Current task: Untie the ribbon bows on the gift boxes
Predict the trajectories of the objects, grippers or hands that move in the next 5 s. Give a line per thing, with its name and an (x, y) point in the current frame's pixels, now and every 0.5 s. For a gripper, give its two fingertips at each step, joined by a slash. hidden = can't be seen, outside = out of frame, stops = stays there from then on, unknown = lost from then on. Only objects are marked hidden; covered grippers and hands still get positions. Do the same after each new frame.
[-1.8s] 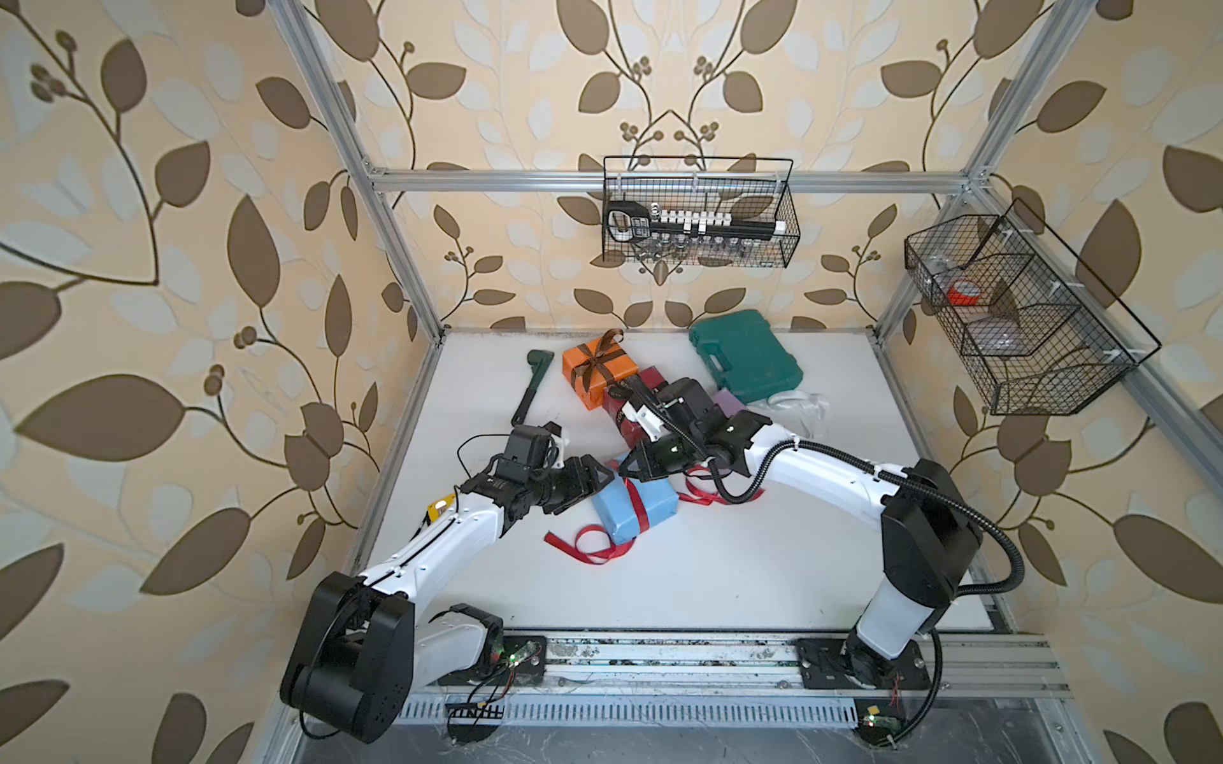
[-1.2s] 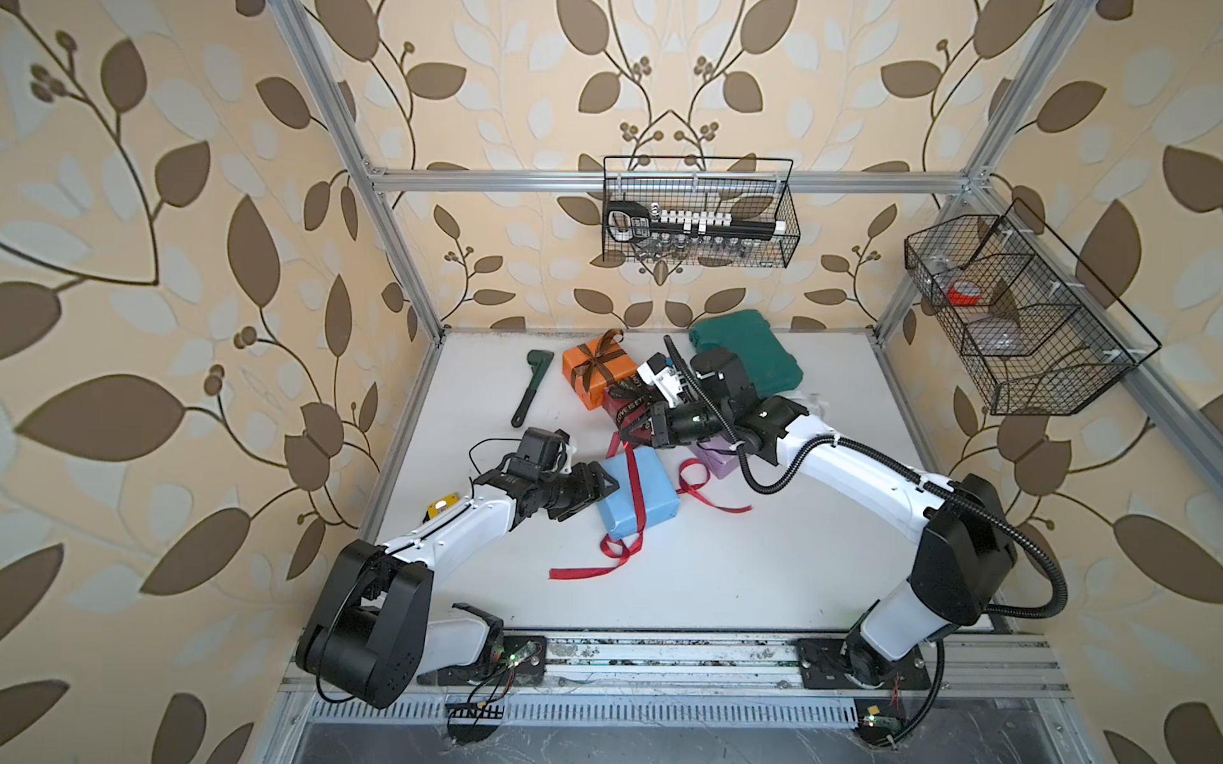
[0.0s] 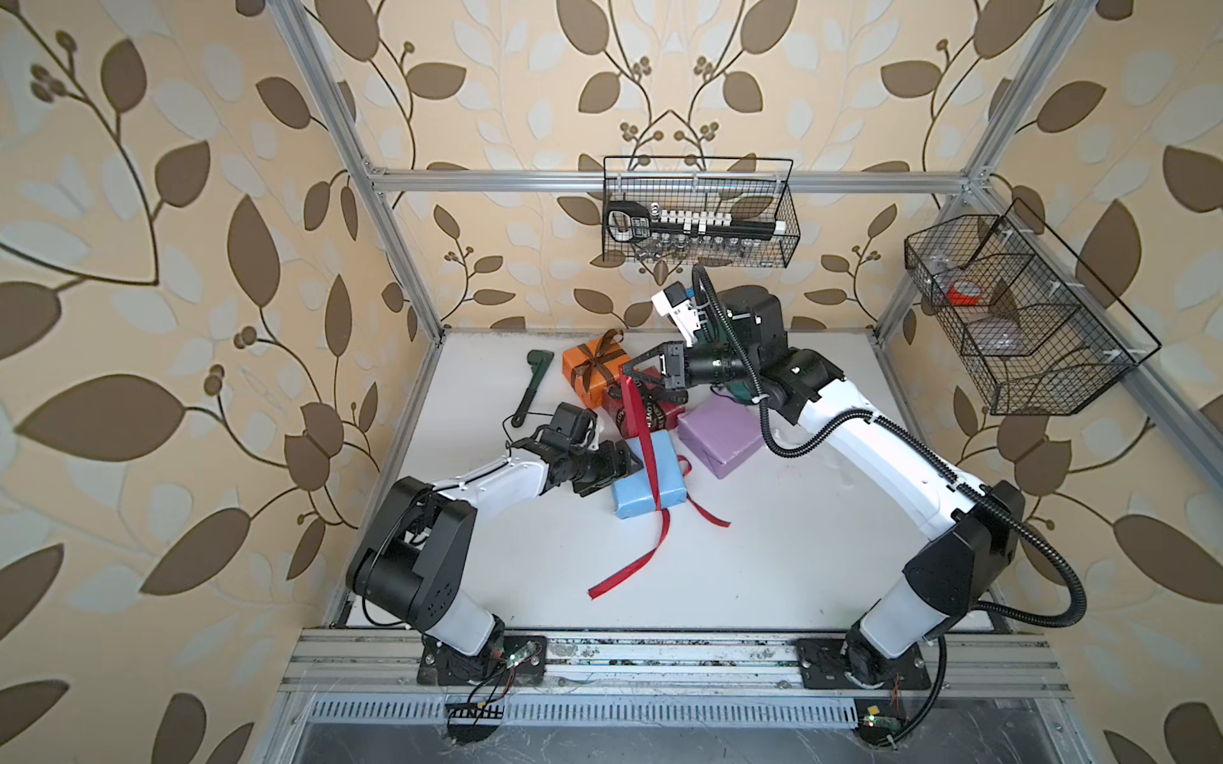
red ribbon: (652, 478) (661, 451) (678, 414) (681, 431) (681, 431) (680, 427) (675, 429) (673, 432) (675, 425) (687, 401) (696, 405)
robot's left gripper: (612, 480)/(642, 466) (618, 477)/(649, 465) (617, 479)/(649, 467) (606, 472)/(646, 463) (643, 391)/(681, 404) (656, 366)/(696, 388) (652, 344)/(694, 361) (670, 349)/(671, 349) (671, 358)/(672, 359) (700, 347)/(701, 347) (714, 363)/(715, 363)
robot's right gripper: (624, 368)/(625, 368) (648, 338)/(648, 338) (686, 289)/(686, 289) (685, 328)/(685, 328) (684, 322)/(684, 322) (683, 318)/(684, 318) (684, 317)/(685, 317) (690, 315)/(690, 315) (699, 340)/(715, 343) (713, 416)/(740, 406) (686, 418)/(711, 394)

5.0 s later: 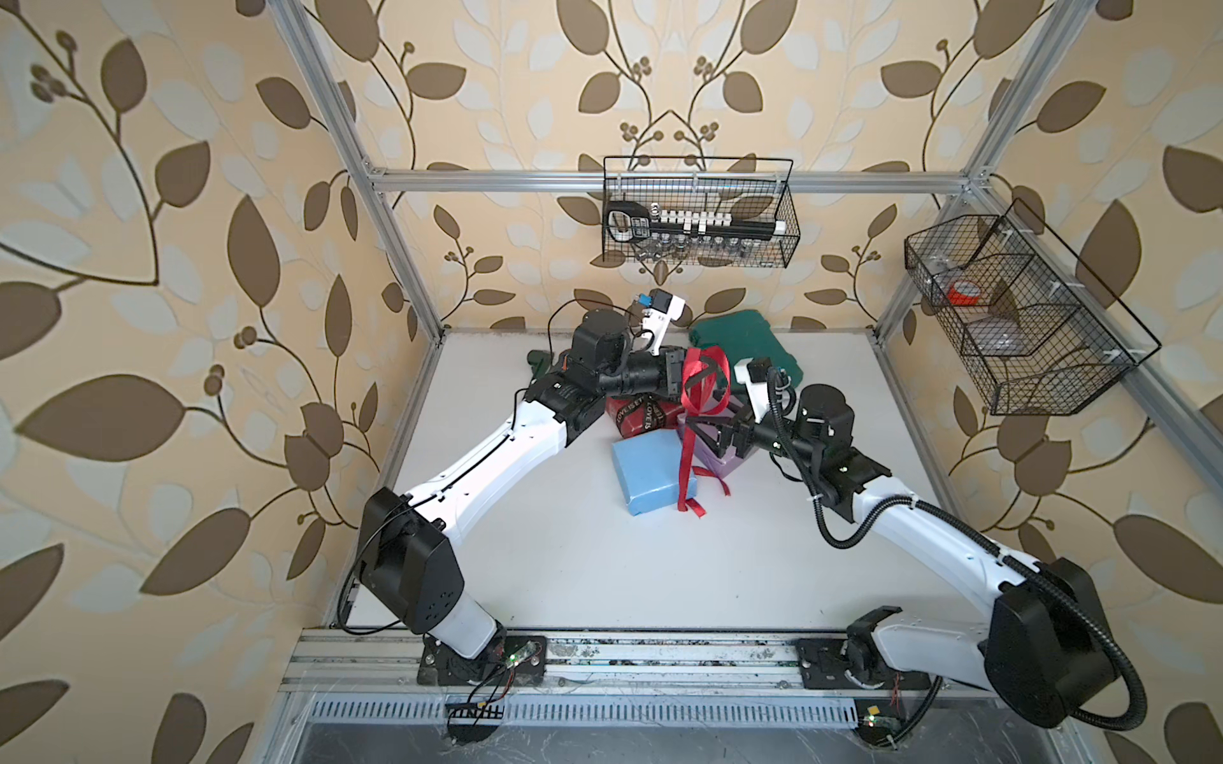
red ribbon: (697, 405) (675, 409) (659, 404) (643, 398) (665, 405) (671, 403) (680, 405) (696, 363) (720, 339) (738, 368) (729, 400)
robot's left gripper: (715, 363)/(716, 363) (682, 367)/(683, 367) (625, 356)/(626, 356) (624, 358)/(625, 357) (645, 379)/(646, 379) (649, 381)/(650, 381) (655, 377)/(655, 377) (668, 346)/(669, 346) (721, 300)/(722, 300) (746, 336)/(746, 336) (737, 352)/(737, 352)
robot's right gripper: (687, 419)/(712, 395) (658, 417)/(676, 392) (657, 406)/(660, 402) (670, 384)/(670, 383) (688, 354)/(688, 353) (699, 343)/(700, 342) (738, 350)/(739, 349) (769, 308)/(770, 308) (791, 297)/(792, 296) (729, 415)/(751, 403) (723, 422)/(754, 398)

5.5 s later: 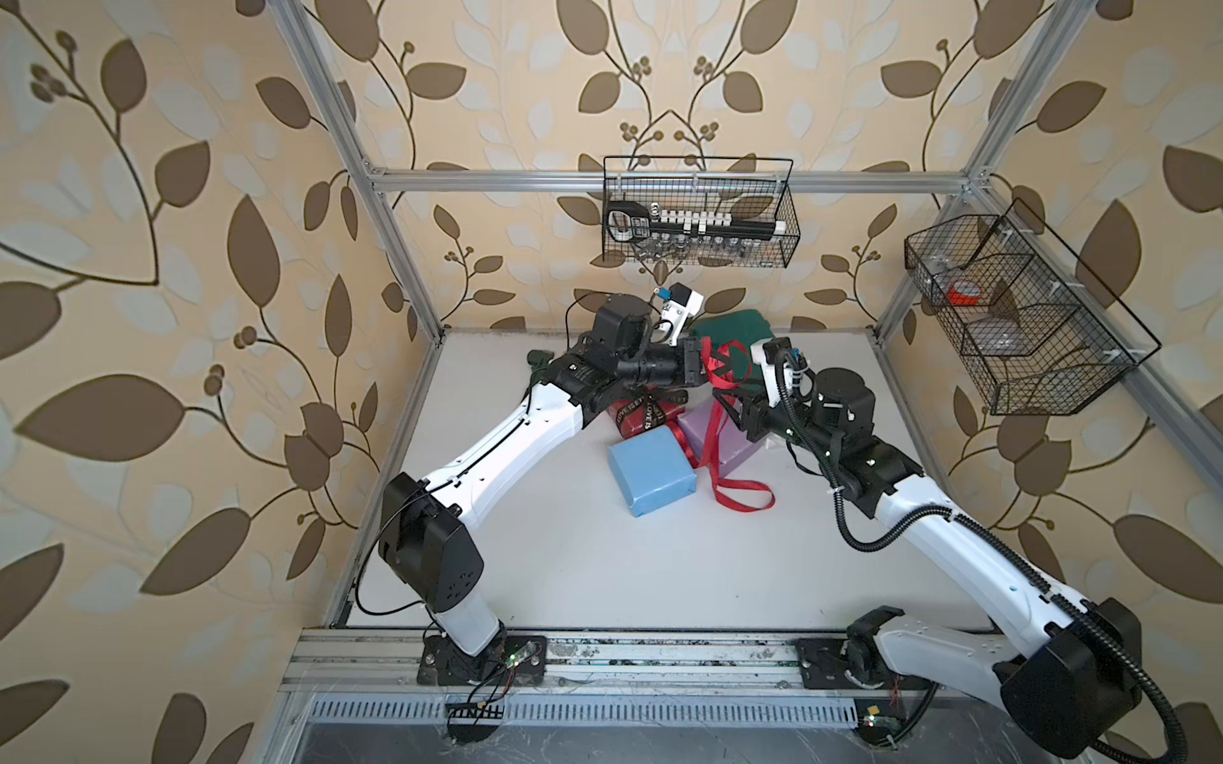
light blue gift box: (652, 470) (652, 470) (652, 470) (652, 470) (652, 470) (652, 470) (652, 470) (652, 470) (629, 471) (568, 484) (547, 489)
red ribbon: (720, 430) (724, 420) (799, 386) (846, 376) (850, 396) (833, 432) (822, 456) stops
robot's left gripper: (732, 364)/(733, 364) (718, 371)/(725, 370) (677, 403)/(711, 396) (660, 416)/(695, 407) (657, 420)/(693, 412) (656, 425)/(691, 416) (650, 425)/(685, 416) (551, 422)/(580, 396) (547, 423)/(573, 394) (550, 420)/(575, 391) (555, 415)/(578, 386)
robot's right gripper: (714, 391)/(728, 382) (741, 368)/(742, 368) (875, 310)/(877, 310) (931, 266)/(933, 266) (848, 344)/(849, 344) (826, 420)/(843, 426) (801, 404)/(843, 419) (690, 454)/(715, 451) (662, 476)/(677, 474) (583, 487)/(597, 482) (589, 440)/(605, 437)

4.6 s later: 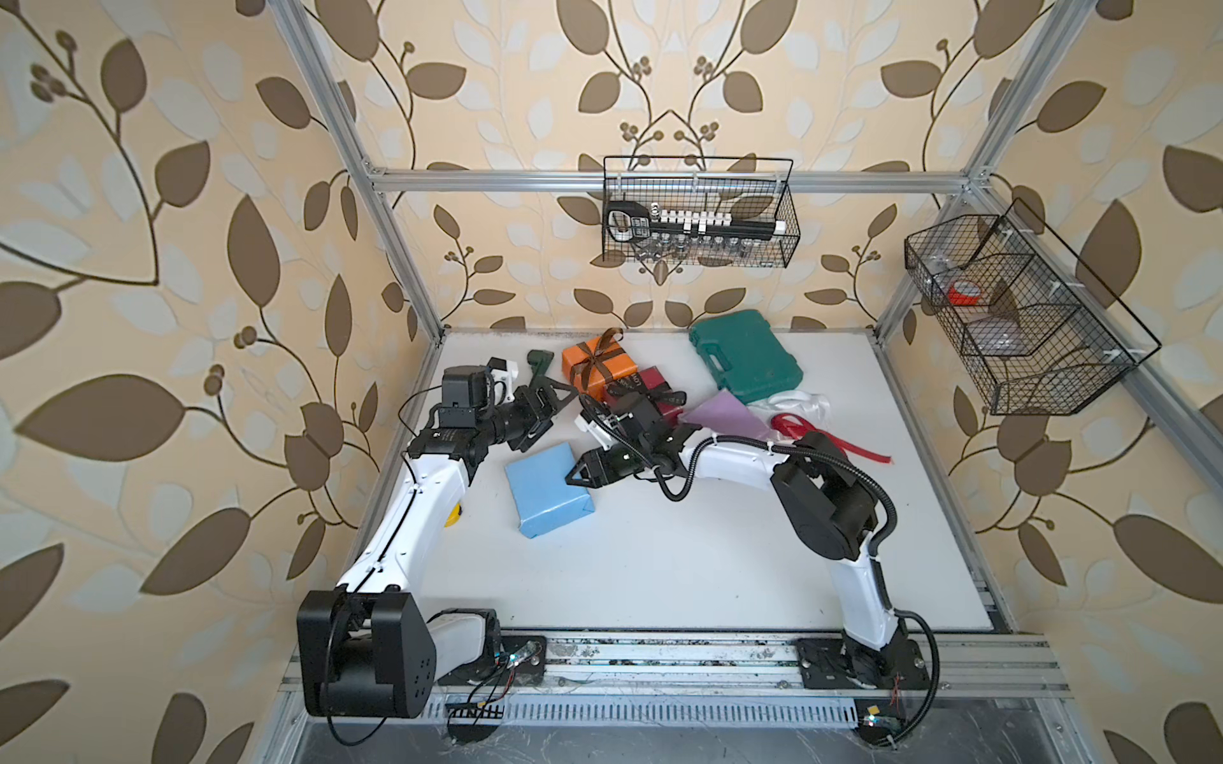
dark red gift box: (644, 405) (644, 405) (644, 405) (641, 412) (630, 440) (639, 476) (658, 486) stops
black printed ribbon: (646, 399) (646, 399) (645, 400) (641, 406) (630, 437) (641, 476) (658, 485) stops
robot's left gripper: (551, 421)/(575, 391) (568, 413)/(591, 385) (600, 428)/(627, 401) (614, 412)/(637, 389) (595, 451)/(623, 427) (608, 477)/(638, 456) (634, 461)/(663, 442) (634, 444)/(666, 430) (608, 459)/(635, 455) (598, 497)/(627, 490) (619, 502)/(644, 497)
robot's right gripper: (568, 479)/(581, 475) (621, 402)/(639, 399) (660, 363)/(681, 361) (650, 388)/(665, 388) (629, 420)/(643, 417) (652, 470)/(670, 465) (675, 498)/(699, 494) (697, 488)/(735, 486) (675, 450)/(692, 449) (660, 460)/(671, 460) (663, 458)/(664, 458)

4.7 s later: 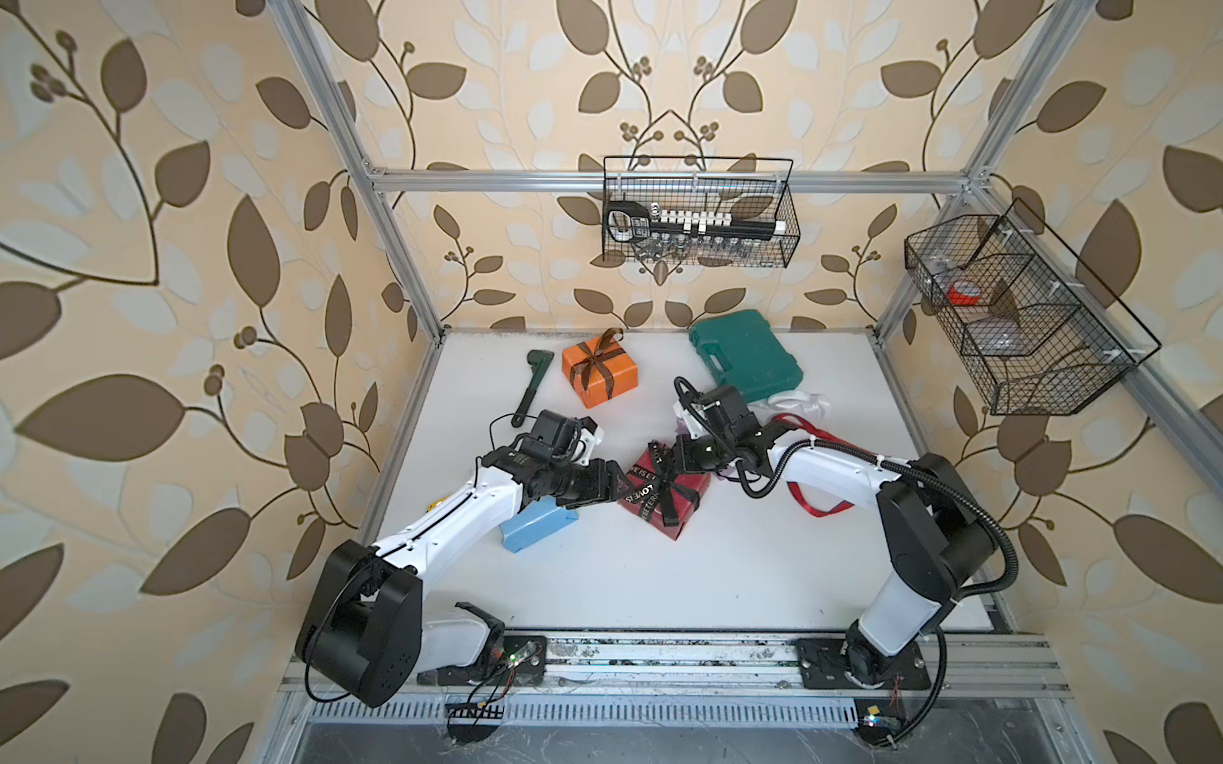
robot's left gripper: (605, 495)/(633, 490) (623, 499)/(647, 494) (625, 503)/(647, 498) (639, 493)/(642, 492) (640, 490)/(641, 490) (640, 490)/(641, 490) (618, 476)/(619, 476) (619, 483)/(619, 483) stops
robot's right gripper: (664, 461)/(665, 461) (662, 458)/(663, 458) (661, 456)/(662, 456) (662, 454)/(663, 454) (664, 452)/(673, 453) (668, 451)/(669, 451) (709, 436)/(710, 436) (660, 457)/(671, 457) (642, 456)/(655, 458) (653, 452)/(653, 453) (674, 448)/(675, 448)

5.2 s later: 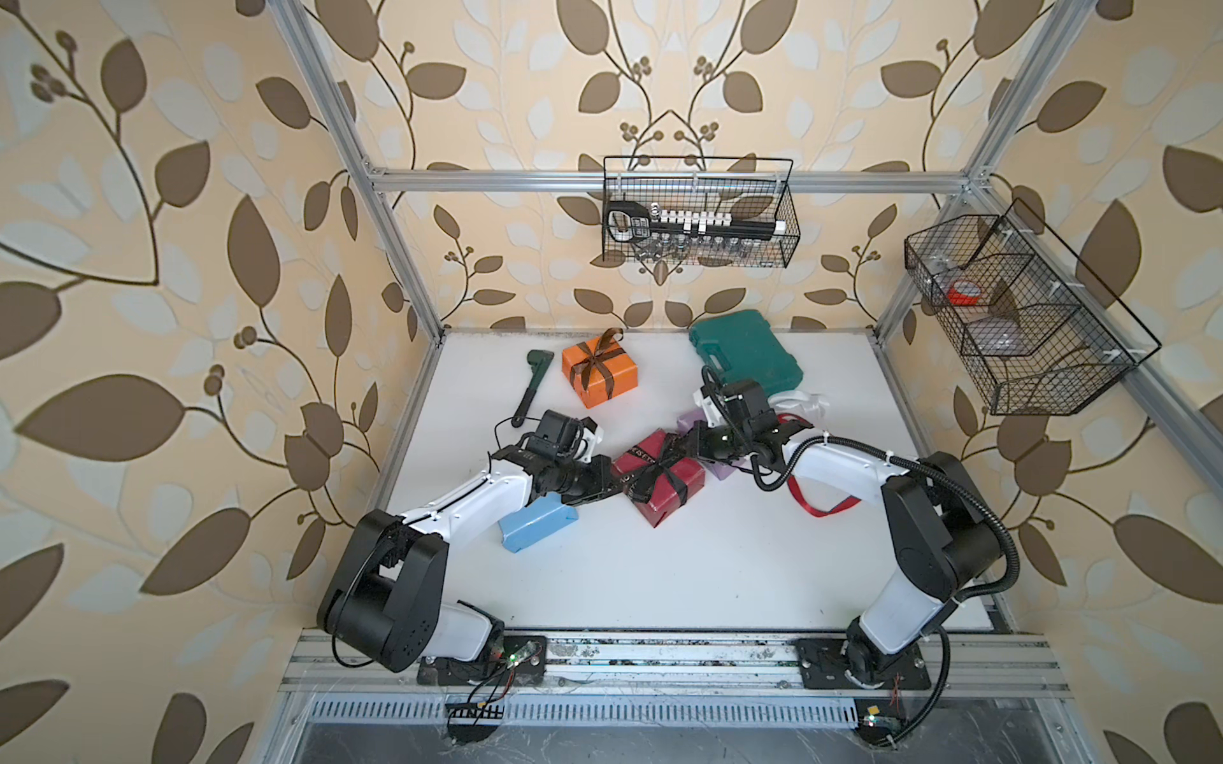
robot's left gripper: (619, 489)/(620, 488) (593, 481)/(594, 480) (564, 468)/(565, 467) (546, 462)/(547, 461) (535, 452)/(553, 437) (551, 462)/(584, 440) (608, 439)/(640, 432) (611, 447)/(643, 443) (614, 452)/(646, 449) stops
robot's right gripper: (675, 446)/(676, 447) (699, 437)/(699, 438) (733, 419)/(734, 420) (783, 419)/(784, 419) (802, 413)/(813, 420) (712, 441)/(726, 440) (670, 468)/(683, 462) (677, 465)/(688, 459) (680, 463)/(683, 462) (669, 454)/(670, 455) (676, 446)/(681, 447)

